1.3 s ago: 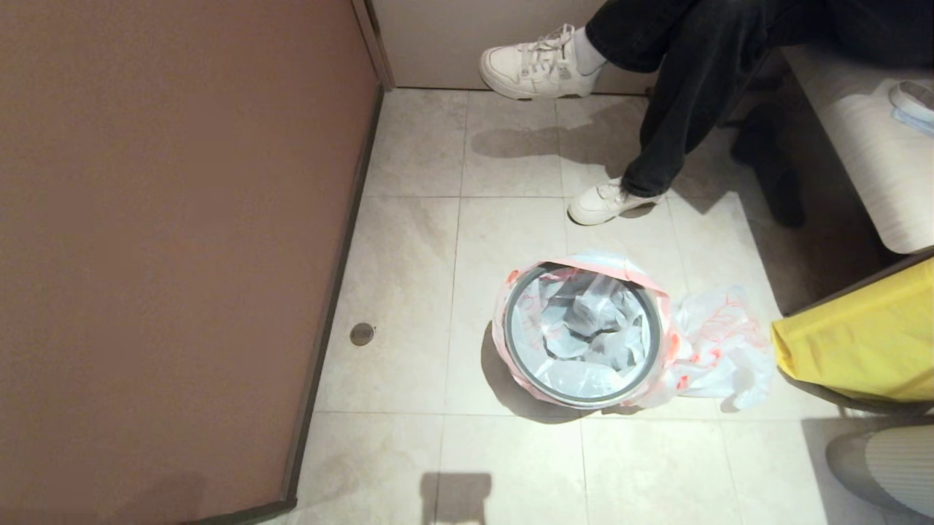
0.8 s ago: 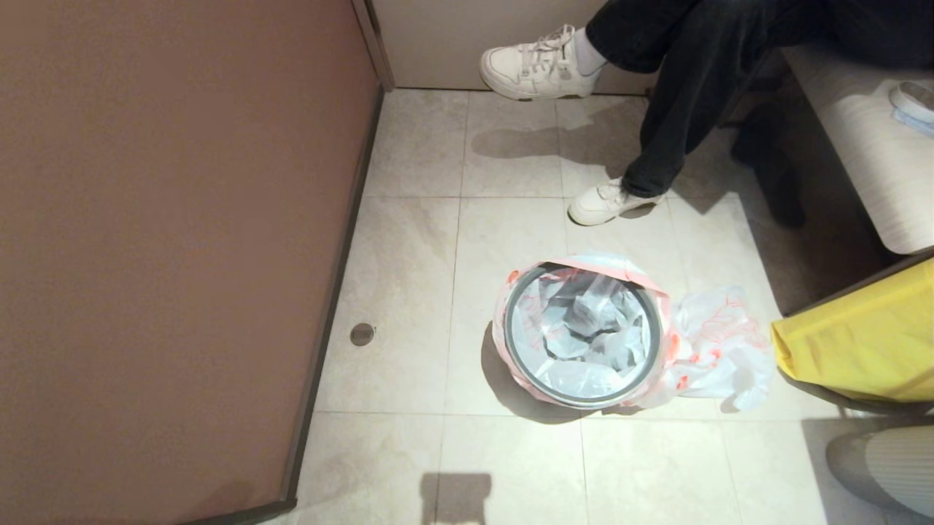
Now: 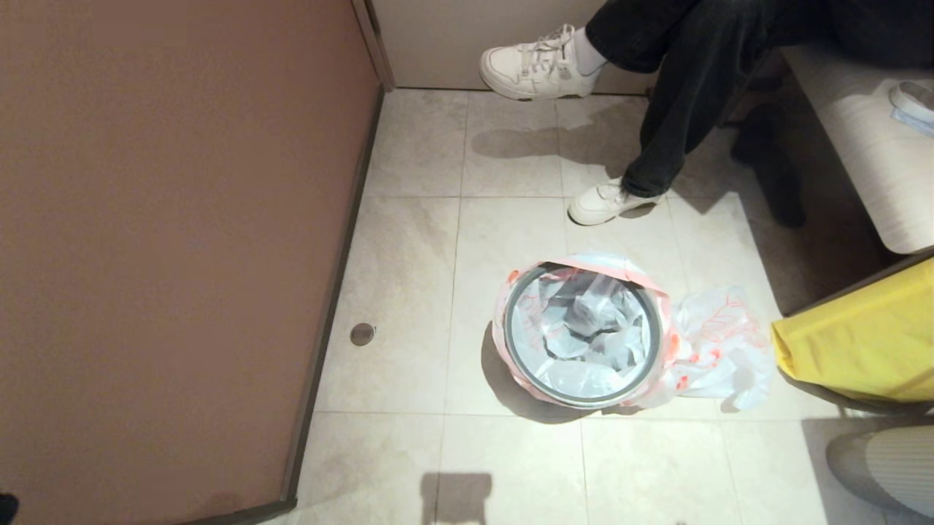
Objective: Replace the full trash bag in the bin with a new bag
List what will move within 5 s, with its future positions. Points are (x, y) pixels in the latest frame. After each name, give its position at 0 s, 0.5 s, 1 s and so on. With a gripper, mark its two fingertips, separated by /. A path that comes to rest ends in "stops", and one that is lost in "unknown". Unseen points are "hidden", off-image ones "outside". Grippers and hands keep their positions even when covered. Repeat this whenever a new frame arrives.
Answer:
robot's left gripper: (2, 500)/(4, 500) outside outside outside stops

